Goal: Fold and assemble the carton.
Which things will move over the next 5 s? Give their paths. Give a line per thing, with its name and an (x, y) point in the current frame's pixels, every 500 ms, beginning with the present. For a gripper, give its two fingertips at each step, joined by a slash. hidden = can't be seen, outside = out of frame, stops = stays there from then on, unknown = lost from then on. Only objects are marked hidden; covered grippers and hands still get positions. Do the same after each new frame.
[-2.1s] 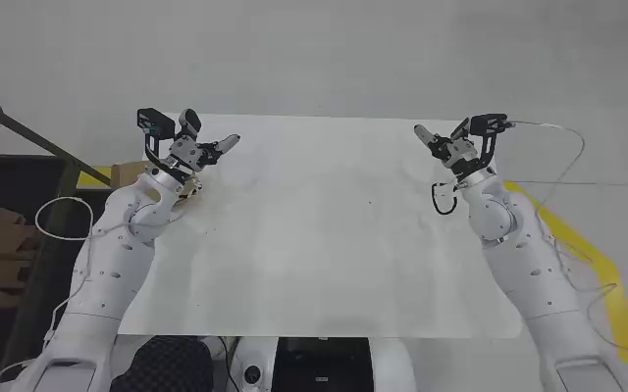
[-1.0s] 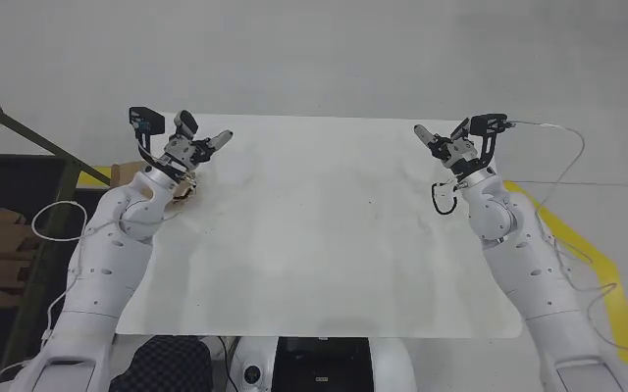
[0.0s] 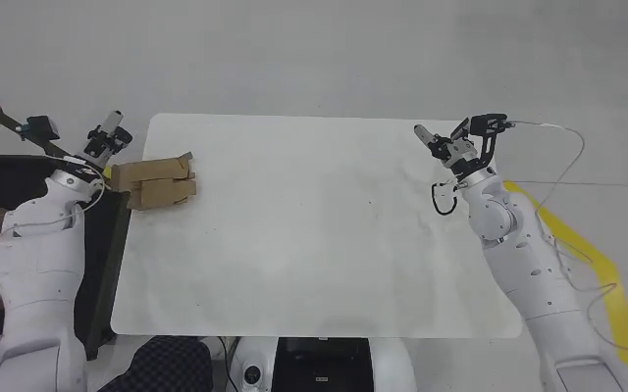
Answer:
brown cardboard carton: (157, 181) (157, 181) (157, 181) (157, 181) (157, 181) (158, 178) (152, 166) (146, 153) (157, 140) (188, 122) (246, 129)
robot's left gripper: (122, 128)/(117, 112) (99, 150)/(78, 129) (75, 172)/(53, 148) (87, 192)/(77, 163) (110, 186)/(106, 158) (118, 177)/(118, 155) (100, 153)/(100, 152) (90, 125)/(89, 125) (108, 105)/(108, 105) (143, 78)/(143, 78) (219, 82)/(219, 82)

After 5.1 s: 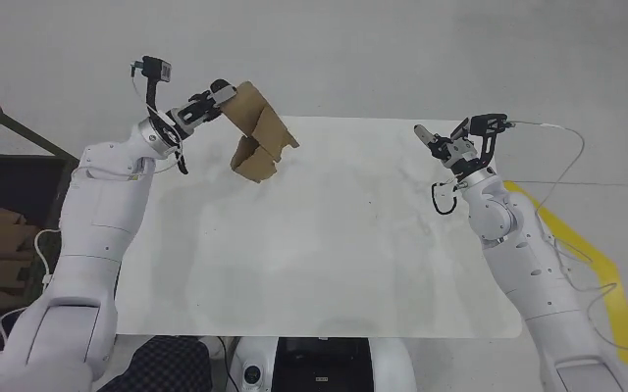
brown cardboard carton: (259, 132) (303, 157) (326, 177) (330, 181) (330, 181) (330, 181) (330, 181) (329, 181) (324, 184) (323, 190) (325, 199)
robot's left gripper: (236, 87)/(236, 87) (295, 112)/(295, 112) (325, 136)/(325, 136) stops
robot's right gripper: (414, 128)/(457, 121) (414, 128)/(457, 121) (414, 128)/(457, 121) (414, 128)/(457, 121) (414, 129)/(456, 121) (370, 181)/(396, 152) (353, 215)/(366, 175) (341, 208)/(352, 176) (336, 204)/(340, 190) (338, 212)/(339, 207) (344, 222)/(344, 222)

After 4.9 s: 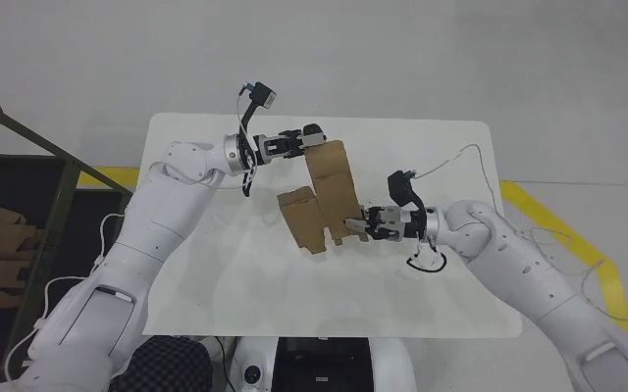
brown cardboard carton: (325, 199) (335, 189) (352, 170) (368, 151) (367, 148) (362, 148) (351, 171) (345, 195) (351, 191) (367, 163) (365, 163)
robot's left gripper: (327, 137)/(327, 137) (320, 138)/(318, 139) (321, 143)/(322, 144) (329, 164)/(333, 164) (335, 162)/(336, 158) (341, 155)/(341, 155) (327, 175)/(327, 175) (323, 195)/(323, 195) (325, 194)/(325, 194) (314, 156)/(303, 151) (326, 155)/(320, 149)
robot's right gripper: (344, 221)/(344, 221) (359, 208)/(359, 207) (368, 188)/(368, 188) (380, 172)/(380, 172) (371, 173)/(371, 173) (377, 171)/(373, 173) (403, 176)/(393, 169) (378, 205)/(371, 195) (369, 201)/(368, 201) (387, 174)/(387, 174) (381, 181)/(380, 181)

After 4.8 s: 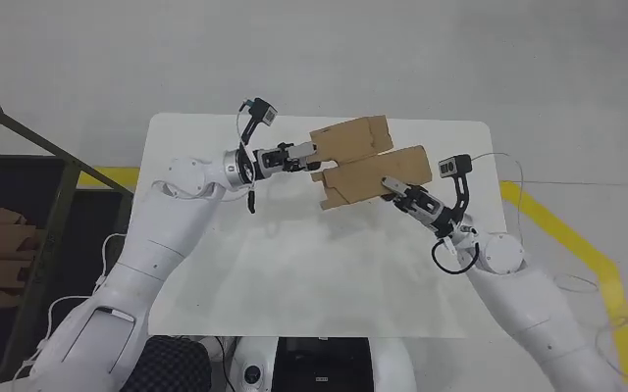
brown cardboard carton: (366, 162) (364, 167) (356, 164) (346, 177) (340, 189) (342, 187) (342, 186) (342, 185) (342, 185) (347, 182) (347, 180)
robot's left gripper: (320, 154)/(314, 147) (328, 152)/(325, 146) (330, 145)/(330, 145) (313, 155)/(313, 155) (318, 165)/(318, 165) (320, 165)/(320, 165) (318, 165)/(318, 165) (319, 164)/(319, 164) (319, 164)/(320, 164) (312, 159)/(314, 157) (308, 158)/(303, 156)
robot's right gripper: (382, 178)/(382, 179) (378, 183)/(378, 183) (384, 181)/(381, 182) (406, 198)/(388, 187) (386, 205)/(369, 196) (373, 200)/(365, 197) (377, 198)/(367, 196) (371, 199)/(364, 198) (363, 202)/(363, 202) (368, 198)/(367, 198) (365, 197)/(365, 197)

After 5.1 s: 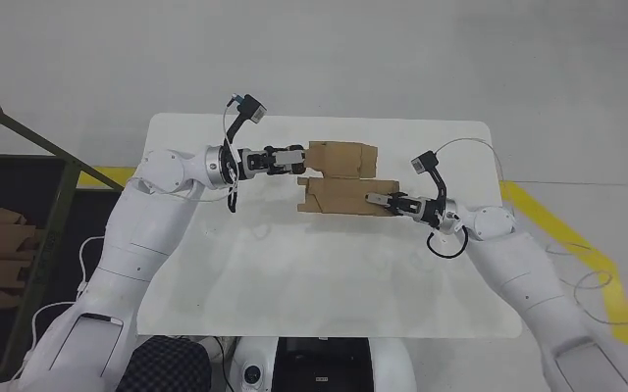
brown cardboard carton: (346, 179) (344, 182) (342, 183) (343, 183) (343, 183) (339, 179) (339, 180) (338, 183) (341, 187) (346, 191) (350, 195)
robot's left gripper: (307, 158)/(303, 156) (308, 157)/(306, 156) (310, 159)/(314, 159) (319, 159)/(323, 160) (321, 160)/(321, 160) (325, 160)/(325, 160) (328, 161)/(328, 161) (326, 163)/(326, 163) (331, 173)/(331, 173) (335, 174)/(335, 174) (336, 178)/(336, 178)
robot's right gripper: (366, 196)/(366, 196) (362, 199)/(362, 199) (361, 200)/(361, 200) (362, 200)/(362, 200) (363, 199)/(363, 199) (378, 188)/(376, 189) (396, 176)/(393, 174) (379, 191)/(376, 186) (374, 185)/(371, 180) (363, 190)/(359, 186) (362, 187)/(358, 185)

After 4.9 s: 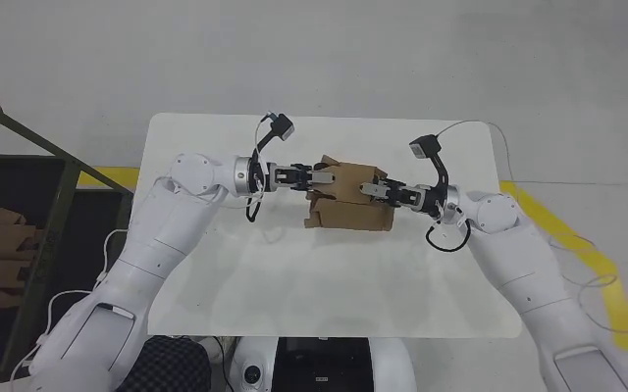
brown cardboard carton: (349, 195) (353, 195) (356, 194) (356, 196) (352, 198) (354, 196) (352, 197) (344, 205) (344, 202) (355, 185) (361, 176)
robot's left gripper: (335, 178)/(335, 178) (335, 178)/(335, 178) (325, 172)/(329, 170) (330, 176)/(329, 176) (343, 184)/(346, 185) (335, 175)/(332, 174) (320, 167)/(323, 165) (322, 166)/(328, 162) (322, 164)/(327, 159) (330, 175)/(338, 175) (333, 181)/(339, 180)
robot's right gripper: (362, 188)/(358, 185) (360, 185)/(359, 185) (360, 185)/(360, 185) (358, 186)/(358, 185) (350, 189)/(350, 189) (356, 186)/(356, 186) (353, 191)/(353, 191) (340, 202)/(340, 202) (342, 195)/(342, 195) (358, 174)/(358, 174) (364, 163)/(364, 163)

